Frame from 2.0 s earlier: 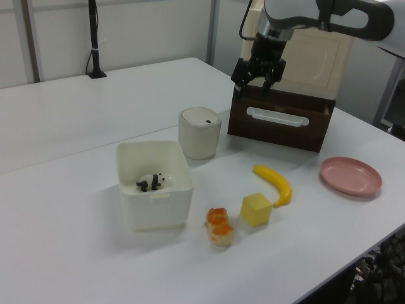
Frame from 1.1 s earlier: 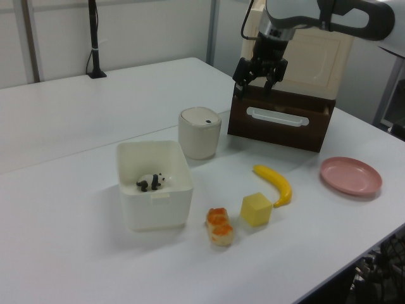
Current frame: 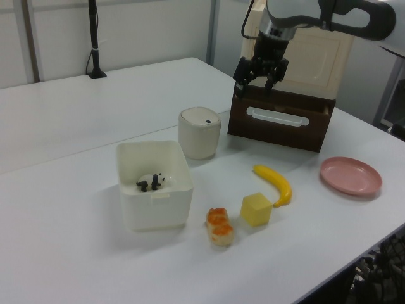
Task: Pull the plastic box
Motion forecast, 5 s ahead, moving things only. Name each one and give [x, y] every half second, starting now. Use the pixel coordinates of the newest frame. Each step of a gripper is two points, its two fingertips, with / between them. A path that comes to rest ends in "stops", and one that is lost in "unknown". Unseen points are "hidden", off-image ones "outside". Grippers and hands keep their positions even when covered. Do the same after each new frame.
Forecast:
gripper: [265, 95]/[240, 97] [265, 97]/[240, 98] [250, 106]/[223, 101] [214, 125]/[185, 120] [205, 141]/[176, 139] [196, 137]/[179, 147] [185, 147]/[179, 165] [181, 156]/[180, 176] [175, 157]/[176, 177] [176, 157]/[179, 178] [178, 160]/[181, 181]

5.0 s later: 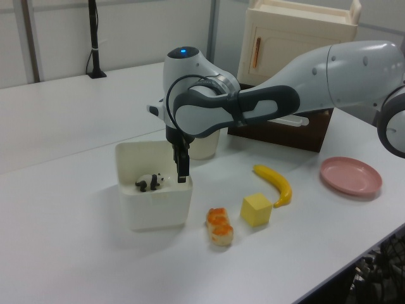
white plastic box: [154, 185] [157, 184] [164, 182] [174, 180] [183, 179] [191, 178] stops
toy panda: [149, 182] [152, 182] [159, 180] [170, 178] [178, 177] [184, 176] stops
gripper: [178, 160]/[181, 181] [181, 160]/[185, 180] [188, 159]/[191, 180] [198, 155]/[201, 176] [208, 155]/[212, 175] [214, 154]/[219, 173] [215, 144]/[203, 162] [238, 120]/[212, 127] [267, 114]/[239, 120] [273, 111]/[246, 116] [267, 107]/[239, 108]

